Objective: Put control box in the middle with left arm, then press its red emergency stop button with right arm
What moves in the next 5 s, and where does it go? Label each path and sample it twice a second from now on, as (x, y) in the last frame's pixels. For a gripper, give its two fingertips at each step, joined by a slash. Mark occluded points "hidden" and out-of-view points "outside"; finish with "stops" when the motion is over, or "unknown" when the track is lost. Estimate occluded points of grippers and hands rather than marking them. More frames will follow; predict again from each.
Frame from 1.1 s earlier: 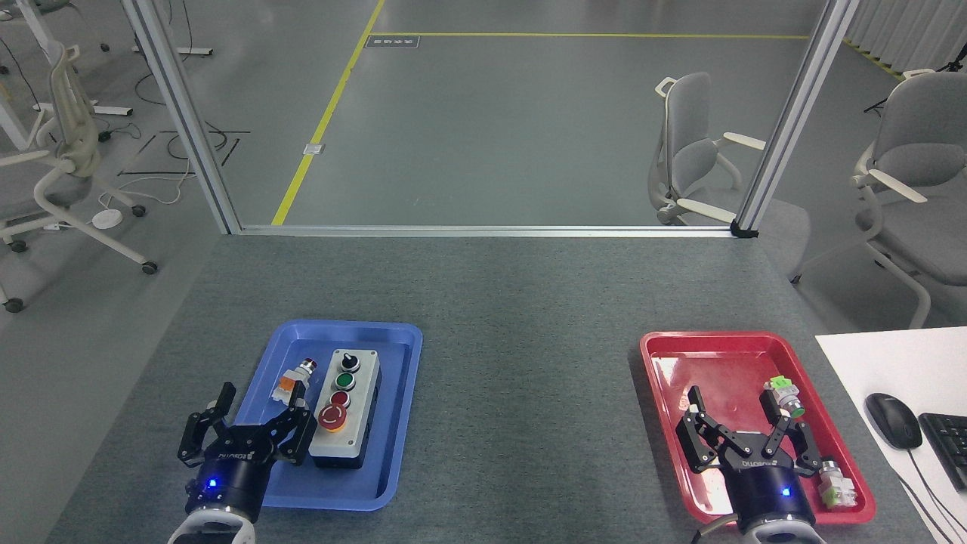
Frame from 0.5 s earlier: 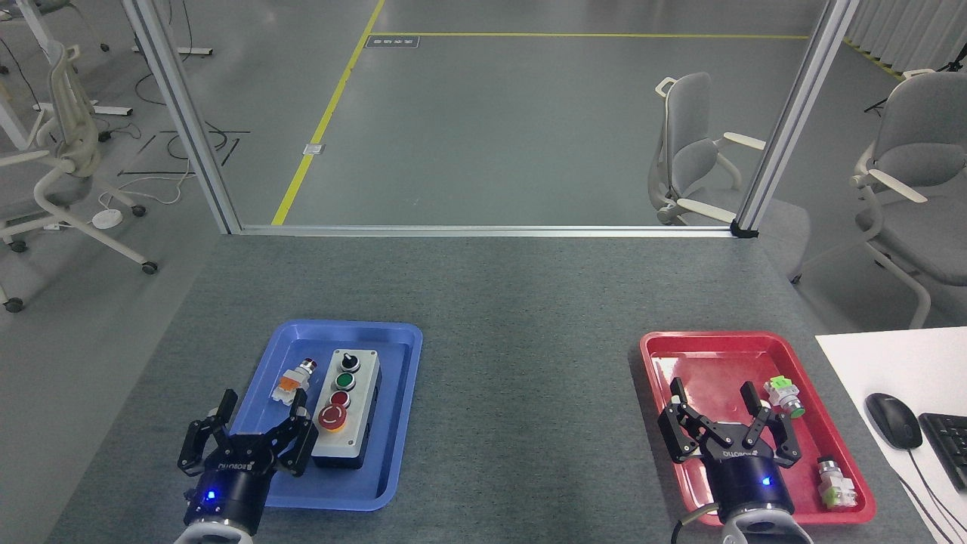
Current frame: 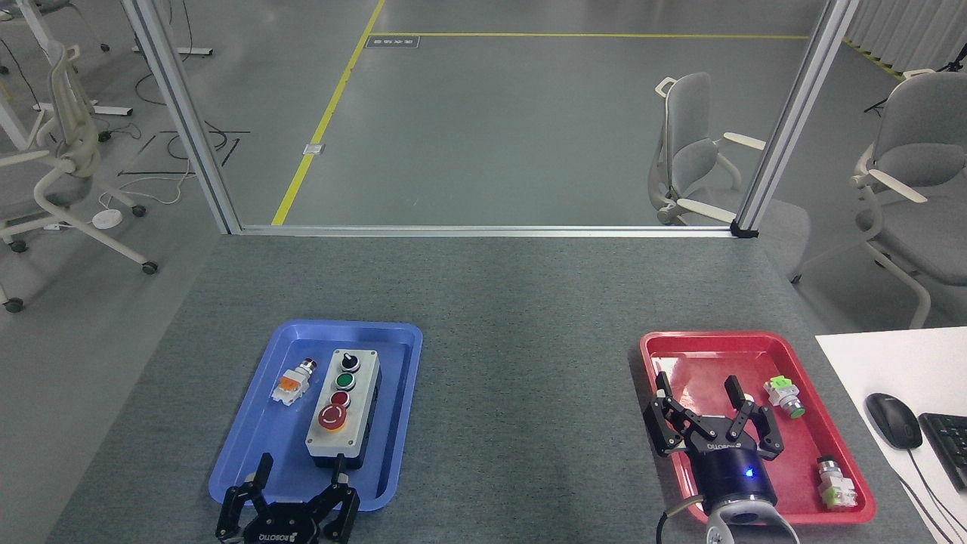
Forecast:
grey control box with buttons: (345, 406) (345, 406) (345, 406) (345, 406) (345, 406) (351, 396) (390, 360) (495, 364) (540, 391) (552, 398) (560, 405)
robot's left gripper: (270, 456)/(337, 454) (300, 453)/(364, 455) (300, 450)/(362, 450) (304, 440)/(363, 438) (309, 420)/(355, 418) (343, 410)/(343, 410) (377, 372)/(377, 372) (489, 379)/(489, 379) (526, 399)/(526, 399) (554, 411)/(554, 411) (542, 409)/(547, 412)
robot's right gripper: (725, 378)/(662, 376) (726, 383)/(663, 381) (729, 379)/(666, 376) (728, 376)/(665, 374) (730, 375)/(667, 373) (733, 374)/(669, 373) (735, 374)/(671, 372) (740, 373)/(677, 371) stops

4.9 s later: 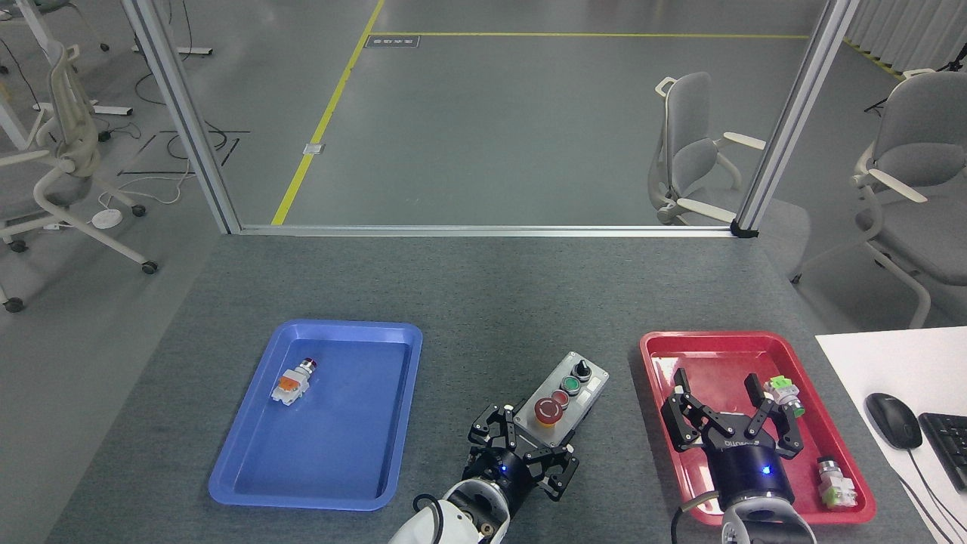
robot's left gripper: (548, 409)/(548, 409) (513, 399)/(560, 425) (530, 417)/(582, 447) (449, 445)/(503, 472) (243, 388)/(306, 393) (173, 380)/(237, 370) (167, 368)/(231, 357) (167, 369)/(232, 359) (227, 386)/(287, 377) (254, 399)/(311, 390) (254, 399)/(311, 389)
robot's right gripper: (744, 376)/(680, 373) (746, 379)/(681, 375) (739, 381)/(675, 377) (716, 375)/(668, 374) (649, 376)/(649, 376) (573, 391)/(573, 391) (547, 409)/(547, 409) (545, 422)/(545, 422) (605, 369)/(561, 379) (728, 391)/(663, 394) (768, 402)/(700, 401)

